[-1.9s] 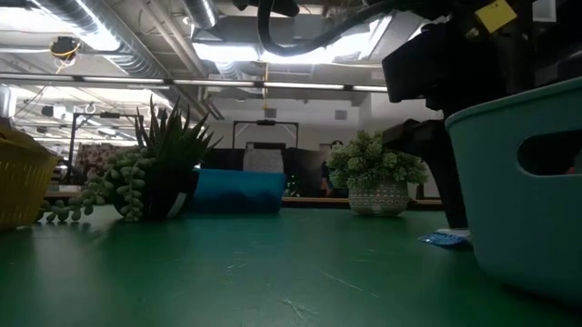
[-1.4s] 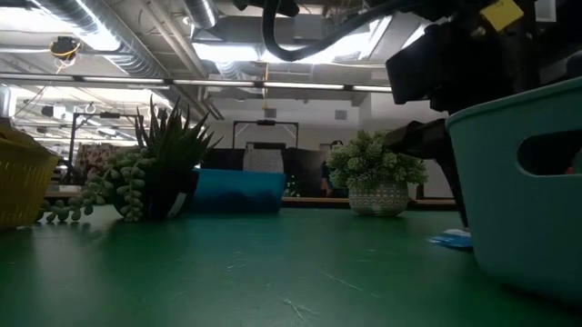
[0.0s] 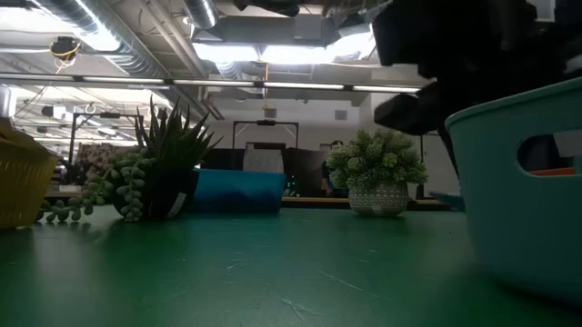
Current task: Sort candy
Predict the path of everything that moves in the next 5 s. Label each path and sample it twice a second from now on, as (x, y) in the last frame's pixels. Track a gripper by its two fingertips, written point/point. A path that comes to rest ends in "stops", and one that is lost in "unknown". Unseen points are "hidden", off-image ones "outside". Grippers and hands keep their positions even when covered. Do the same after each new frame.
blue and white candy packet: (471, 203) (496, 144) (491, 16) hidden hidden hidden hidden hidden (551, 170) stops
robot's left gripper: (298, 11)/outside (298, 15)/(296, 4) (291, 21)/(287, 11) (291, 20)/(287, 10) (291, 20)/(287, 10) (291, 20)/(287, 10) (291, 20)/(287, 10) (291, 20)/(287, 10) outside outside outside
robot's right gripper: (493, 195)/(477, 196) (494, 139)/(477, 143) outside outside outside outside outside outside outside outside outside

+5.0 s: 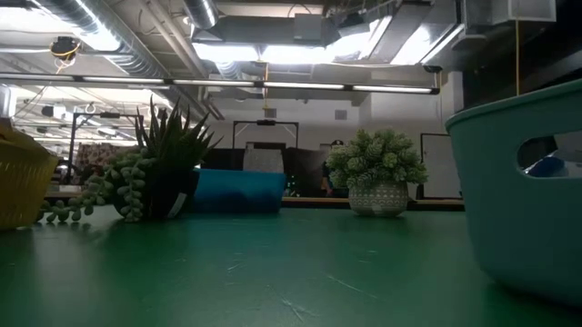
robot's left gripper: outside outside (122, 1)/outside (140, 42)/(131, 32) (144, 76)/(136, 69) (145, 95)/(139, 88) (145, 95)/(139, 88) (145, 95)/(139, 88) (145, 98)/(139, 92) (151, 115)/(150, 112) (151, 112)/(150, 108)
robot's right gripper: outside outside (465, 15)/(465, 15) (453, 87)/(452, 87) (453, 114)/(453, 114) (450, 117)/(450, 117) (450, 117)/(450, 118) (451, 115)/(450, 116) (458, 89)/(458, 89) stops

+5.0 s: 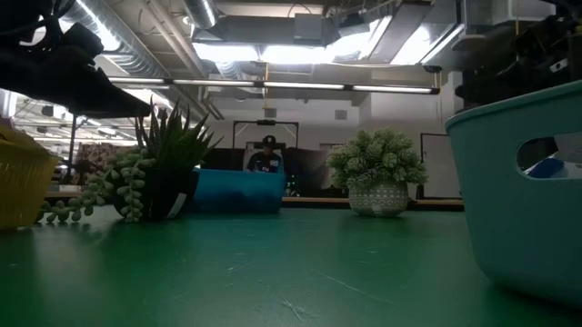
robot's left gripper: (151, 112)/(150, 108) (151, 112)/(150, 108) (150, 102)/(150, 96) (150, 101)/(148, 94) (152, 74)/(142, 66) stops

